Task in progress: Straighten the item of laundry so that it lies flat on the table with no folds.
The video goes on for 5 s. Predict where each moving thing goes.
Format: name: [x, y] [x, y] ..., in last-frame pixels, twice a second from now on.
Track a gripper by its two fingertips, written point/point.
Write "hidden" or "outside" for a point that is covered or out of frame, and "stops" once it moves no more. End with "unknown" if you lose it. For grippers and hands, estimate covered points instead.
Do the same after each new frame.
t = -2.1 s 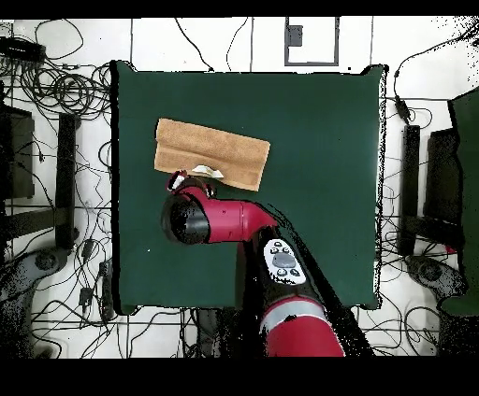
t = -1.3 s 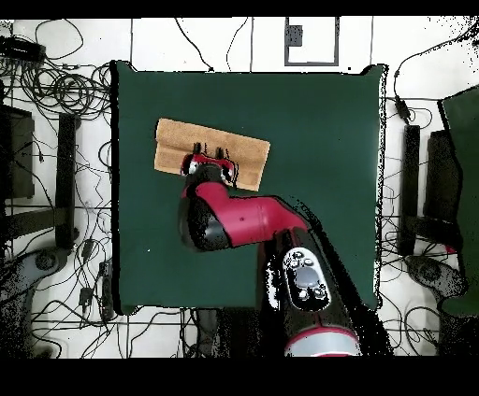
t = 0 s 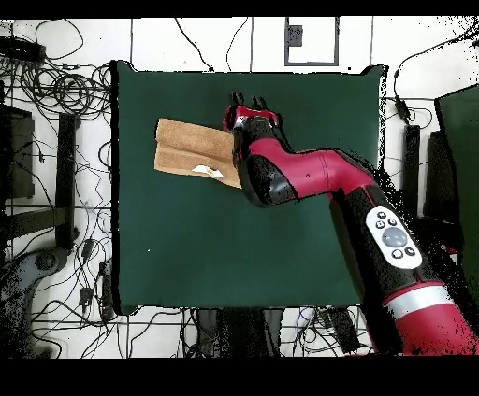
gripper: [239, 93]/[253, 97] [218, 106]/[231, 110] [189, 114]/[203, 118] [179, 130]/[193, 134] [183, 136]/[198, 137] [200, 123]/[217, 121] [214, 125]/[230, 125] [217, 137]/[233, 137] [211, 148]/[226, 148] [201, 159]/[216, 157] [176, 161]/[191, 159]

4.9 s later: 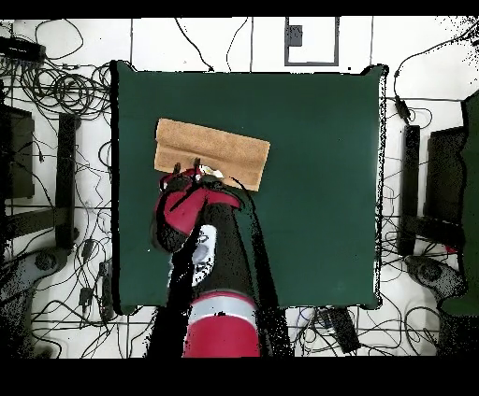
gripper: [182, 164]/[196, 160] [183, 149]/[197, 149] [214, 139]/[229, 140] [226, 149]/[240, 150] [236, 145]/[250, 147] [233, 146]/[246, 148] [203, 152]/[218, 152] [204, 136]/[220, 136] [251, 131]/[265, 135] [235, 136]/[249, 139] [221, 141]/[234, 144]

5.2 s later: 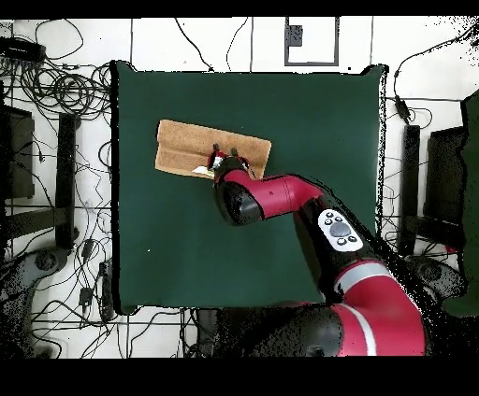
gripper: [220, 145]/[233, 148] [220, 144]/[232, 149] [220, 144]/[231, 149] [211, 153]/[223, 158] [193, 174]/[205, 178] [187, 182]/[200, 186] [187, 183]/[199, 187] [187, 183]/[199, 187] [184, 186]/[198, 188] [185, 190]/[198, 191] [205, 180]/[218, 181]

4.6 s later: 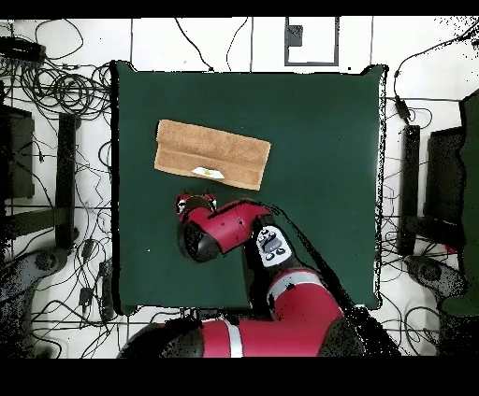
gripper: [192, 189]/[206, 189] [206, 172]/[220, 173] [212, 157]/[226, 160] [225, 151]/[239, 155] [245, 151]/[258, 156] [240, 158]/[253, 161] [227, 161]/[240, 164] [221, 161]/[234, 163] [204, 164]/[218, 165] [217, 157]/[231, 158] [233, 149]/[247, 151]

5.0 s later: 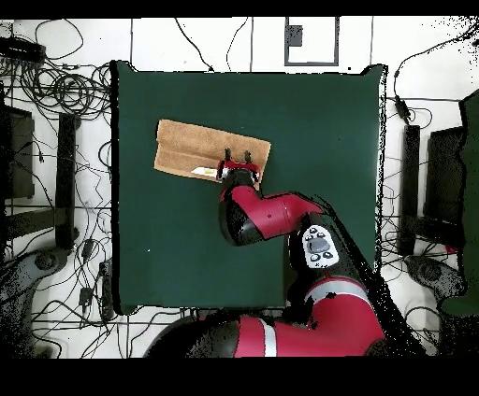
gripper: [233, 149]/[247, 152] [237, 144]/[252, 147] [242, 135]/[255, 139] [241, 140]/[253, 144] [233, 142]/[244, 146] [232, 140]/[242, 145] [227, 141]/[238, 146] [217, 145]/[228, 150] stops

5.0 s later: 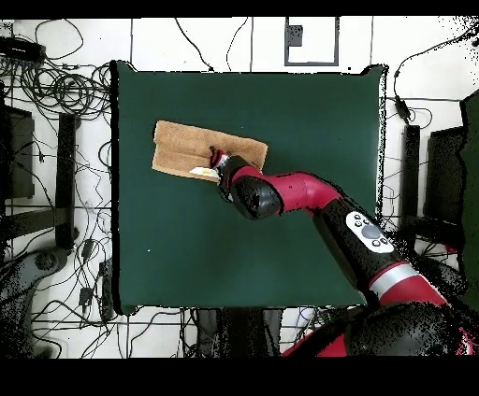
gripper: [215, 147]/[226, 152] [210, 151]/[222, 155] [202, 156]/[216, 156] [211, 153]/[224, 154] [218, 153]/[232, 154] [220, 152]/[234, 153] [223, 152]/[237, 153] [225, 149]/[238, 151] [230, 144]/[243, 147] stops

